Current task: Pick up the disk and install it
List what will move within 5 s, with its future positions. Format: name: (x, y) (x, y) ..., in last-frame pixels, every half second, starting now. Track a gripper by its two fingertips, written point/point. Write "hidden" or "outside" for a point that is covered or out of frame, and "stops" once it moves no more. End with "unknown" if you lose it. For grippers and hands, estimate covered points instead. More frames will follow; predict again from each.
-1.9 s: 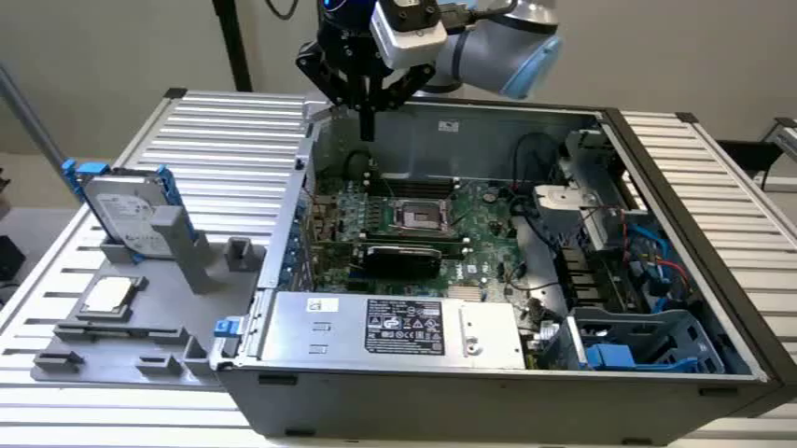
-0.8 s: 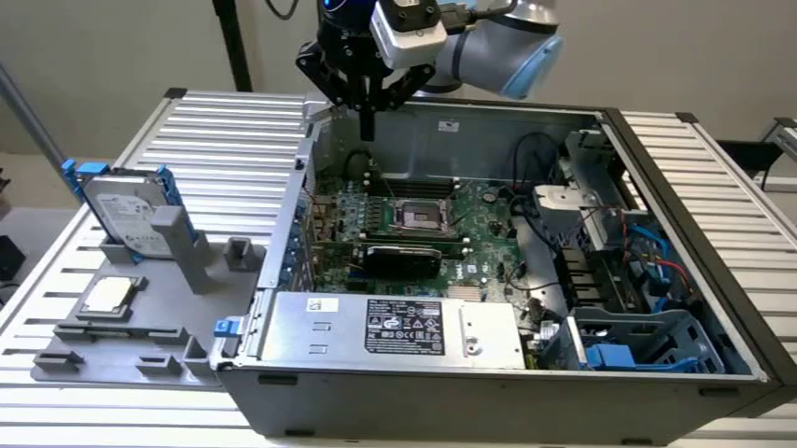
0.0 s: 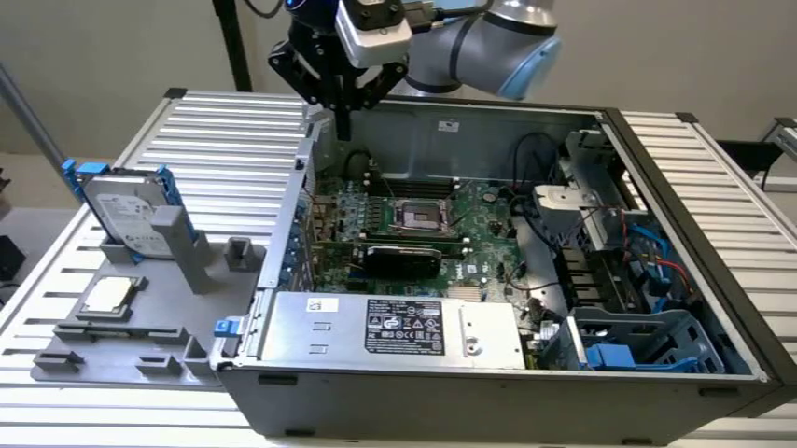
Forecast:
gripper: (348, 135)/(347, 135) (327, 134)/(326, 134) (305, 133)/(304, 133) (283, 133)/(283, 133) (262, 133)/(261, 133) (240, 134)/(240, 134) (219, 135)/(218, 135) (197, 136)/(196, 136) (175, 138)/(175, 138) (154, 140)/(154, 140) (133, 141)/(132, 141)

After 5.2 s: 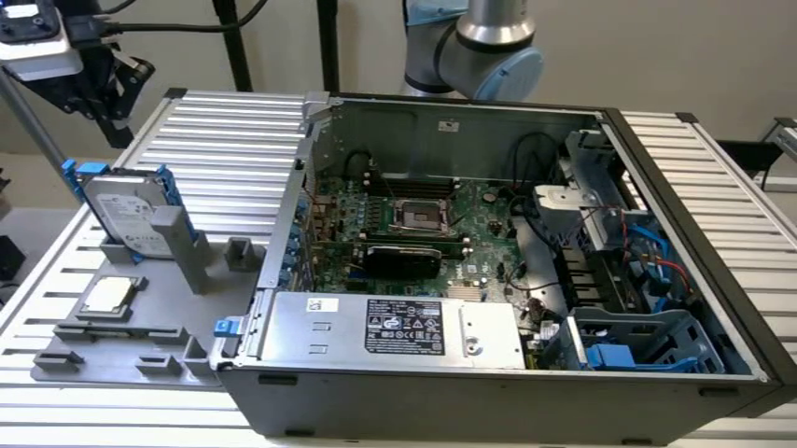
gripper: (124, 142)/(123, 142) (103, 143)/(102, 143) (81, 144)/(81, 144) stops

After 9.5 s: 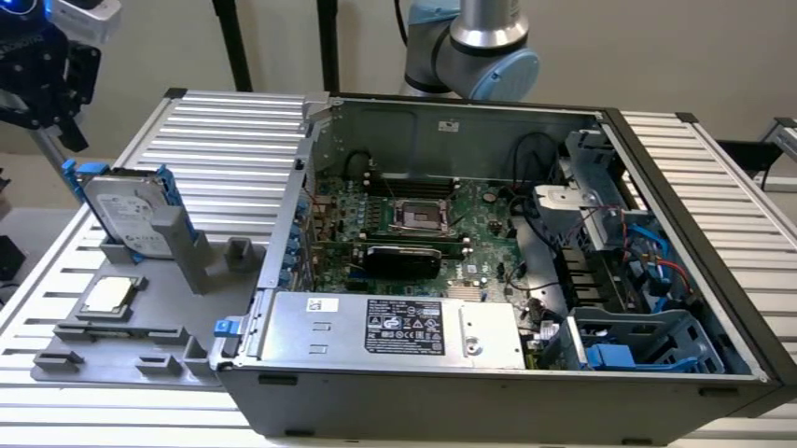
gripper: (77, 145)/(76, 145) (76, 145)/(76, 145) (76, 145)/(76, 145) (76, 145)/(75, 146) (75, 146)/(75, 146) (76, 146)/(76, 147) (81, 144)/(81, 144) (80, 144)/(79, 144) (87, 140)/(77, 153) (95, 139)/(76, 164) (100, 141)/(77, 172)

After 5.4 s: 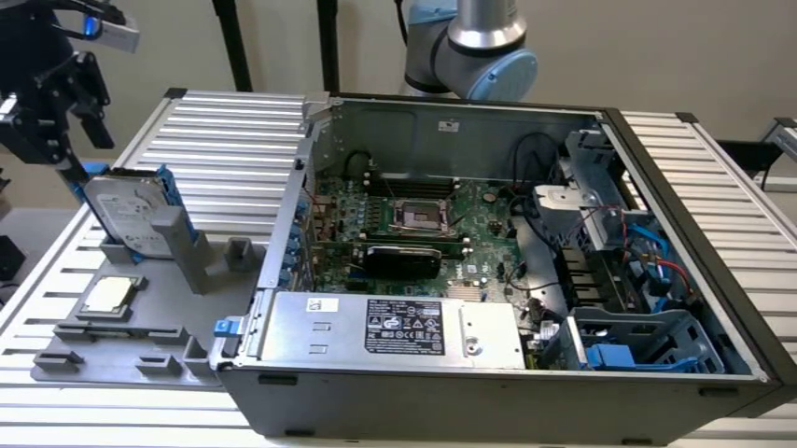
gripper: (103, 146)/(80, 177) (106, 153)/(84, 184) (109, 159)/(88, 190) (112, 165)/(91, 196) (115, 171)/(94, 202) (116, 177)/(96, 208) (116, 180)/(98, 209) (115, 184)/(100, 207) stops

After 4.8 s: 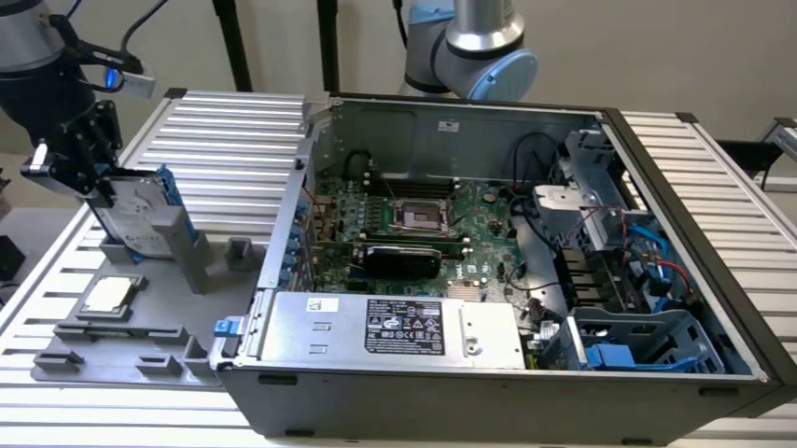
hard disk in blue caddy: (132, 212) (132, 212) (132, 213) (132, 214) (132, 214) (132, 214) (132, 213) (130, 209) (126, 199) (118, 187) (113, 179)
gripper: (115, 187)/(104, 204) (114, 189)/(106, 202) (113, 190)/(105, 203) (112, 192)/(104, 205) (112, 192)/(104, 205) (112, 192)/(104, 205) (112, 192)/(104, 205) (110, 189)/(102, 202) (103, 177)/(94, 190) (94, 162)/(85, 175) (86, 145)/(76, 159)

